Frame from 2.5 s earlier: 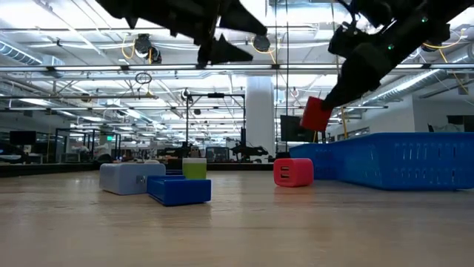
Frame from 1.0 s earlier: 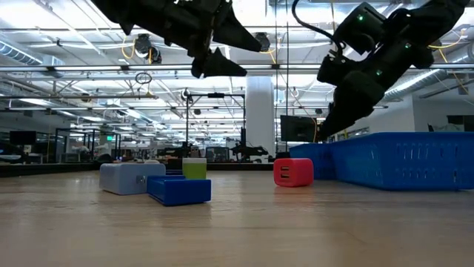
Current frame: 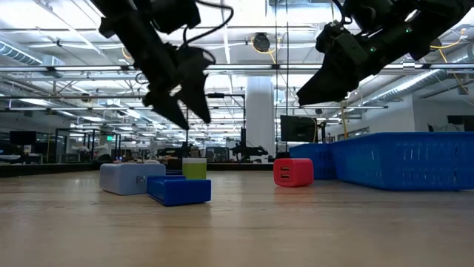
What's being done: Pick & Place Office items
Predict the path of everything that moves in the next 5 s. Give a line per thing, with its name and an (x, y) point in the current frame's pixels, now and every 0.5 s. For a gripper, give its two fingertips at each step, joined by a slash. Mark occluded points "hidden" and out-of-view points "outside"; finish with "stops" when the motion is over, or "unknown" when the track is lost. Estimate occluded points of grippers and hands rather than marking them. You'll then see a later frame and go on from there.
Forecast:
black charger: (175, 165) (175, 165) (175, 165) (175, 165) (176, 165) (207, 139) (235, 84) (240, 75) stops
robot's left gripper: (190, 128)/(210, 122) (161, 139)/(186, 139) (165, 166)/(184, 171) (167, 174)/(183, 180) (178, 175)/(185, 178) (204, 146)/(206, 146) (236, 91)/(237, 89) (240, 82)/(242, 80) (241, 82)/(242, 79) (241, 81)/(242, 78) (244, 75)/(247, 66)
robot's right gripper: (303, 90)/(304, 97) (302, 89)/(304, 97) (302, 89)/(303, 96) (302, 89)/(303, 96) (302, 89)/(303, 96) (301, 88)/(302, 95) (277, 74)/(279, 83) (262, 68)/(263, 81) (255, 61)/(255, 73) (256, 66)/(255, 70) (256, 65)/(256, 67)

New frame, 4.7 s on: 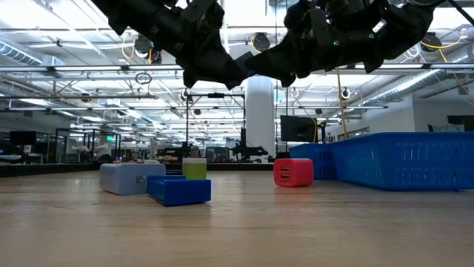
black charger: (239, 70) (238, 77) (260, 50) (333, 58) (397, 94) (408, 144) (415, 177) stops
robot's left gripper: (242, 80)/(244, 76) (244, 73)/(249, 60) (221, 38)/(222, 13) (203, 17)/outside (196, 24)/outside (194, 34)/(189, 9) (195, 38)/(190, 13) (182, 67)/(181, 45) (148, 127)/(166, 119) (144, 165)/(166, 162) (162, 173)/(183, 163)
robot's right gripper: (256, 64)/(255, 67) (257, 68)/(256, 70) (270, 58)/(269, 61) (339, 40)/(335, 46) (390, 69)/(386, 76) (402, 104)/(394, 113) (371, 88)/(363, 99) outside/(303, 7) outside (291, 9)/(286, 16) (291, 8)/(286, 16)

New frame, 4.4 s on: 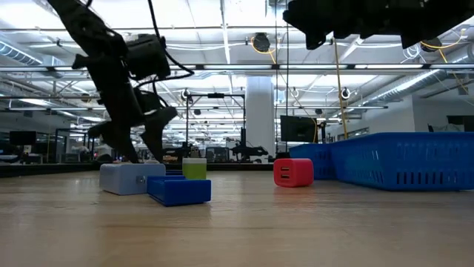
purple and white charger: (151, 168) (157, 168) (162, 168) (167, 168) (162, 168) (160, 168) (160, 168) (159, 168) (159, 168) (161, 167) (189, 115)
robot's left gripper: (140, 163)/(162, 160) (152, 175)/(175, 168) (205, 141)/(220, 124) (180, 159)/(198, 150) (183, 161)/(200, 148) (178, 152)/(196, 139) (148, 152)/(172, 149) (146, 158)/(171, 154) (151, 181)/(176, 180) (153, 181)/(162, 182) (179, 136)/(185, 134)
robot's right gripper: (291, 9)/(286, 17) (291, 8)/(286, 16) (291, 8)/(286, 16) (291, 8)/(286, 16) (291, 9)/(286, 16) (291, 9)/(286, 17) (291, 9)/(286, 17) (291, 10)/(286, 17) (291, 11)/(286, 18) (291, 11)/(286, 18) (283, 34)/(280, 39)

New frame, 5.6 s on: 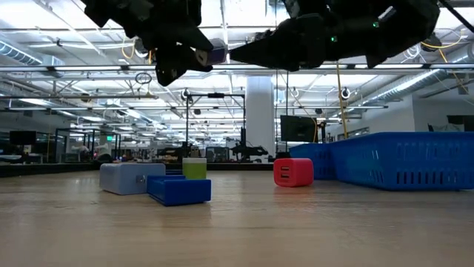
purple and white charger: (211, 53) (211, 46) (212, 41) (212, 42) (212, 43) (211, 44) (214, 41) (221, 36) (227, 30) (293, 76) (339, 115)
robot's left gripper: (211, 66)/(211, 51) (211, 57)/(210, 40) (213, 56)/(213, 39) (213, 56)/(213, 39) (213, 57)/(212, 40) (214, 63)/(214, 44) (215, 63)/(215, 43) (207, 24)/(205, 1) (199, 17)/outside (173, 32)/(169, 15) (170, 49)/(169, 32)
robot's right gripper: (241, 55)/(240, 58) (225, 54)/(224, 53) (223, 43)/(222, 44) (223, 42)/(222, 43) (223, 43)/(222, 43) (223, 45)/(223, 46) (223, 45)/(223, 45) (224, 47)/(223, 47) (241, 34)/(239, 38) (329, 56)/(324, 63) (350, 112)/(349, 112)

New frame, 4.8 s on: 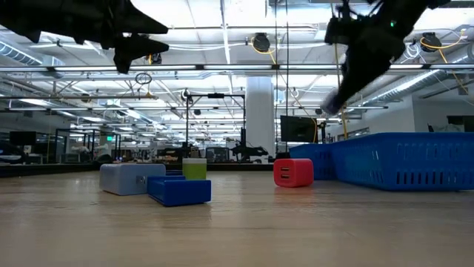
purple and white charger: (333, 103) (350, 133) hidden hidden hidden hidden hidden hidden hidden hidden hidden
robot's left gripper: (170, 47)/(169, 31) (170, 50)/(169, 32) (170, 52)/(169, 35) (169, 51)/(169, 36) (169, 53)/(169, 35) (170, 51)/(169, 35) (170, 49)/(169, 36) (175, 74)/(176, 58) (182, 75)/(179, 63) (185, 67)/(183, 49) (188, 72)/(187, 55)
robot's right gripper: (340, 96)/(339, 98) (359, 122)/(357, 122) (362, 134)/(360, 133) (359, 131)/(356, 131) (347, 99)/(346, 103) (296, 43)/(297, 51) (280, 38)/(281, 46) (284, 40)/(285, 46) (283, 31)/(285, 37) (283, 37)/(284, 44) (287, 25)/(281, 38)

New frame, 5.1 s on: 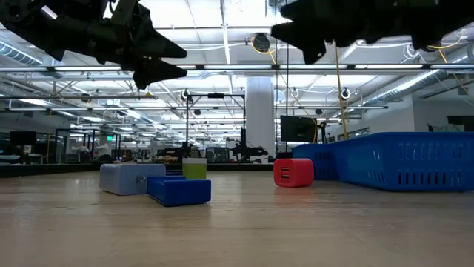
black charger: (417, 177) (417, 177) (417, 177) (427, 177) (434, 177) (434, 177) (434, 177) (430, 178) (425, 178) stops
red dual USB charger: (293, 172) (293, 172) (298, 173) (306, 173) (290, 143) (315, 76) (392, 113) (395, 139) (367, 109) (337, 100) (330, 119)
blue plastic basket: (413, 161) (413, 161) (413, 161) (423, 161) (431, 162) (431, 162) (431, 162) (423, 162) (416, 161) stops
robot's right gripper: (283, 17)/(275, 33) (282, 116)/(271, 118) (304, 144)/(290, 142) (307, 166)/(294, 163) (283, 141)/(276, 140) (289, 58)/(286, 67) (379, 110)/(373, 115) (368, 132)/(362, 136) (352, 112)/(347, 118) (318, 86)/(318, 87) (318, 115)/(320, 113)

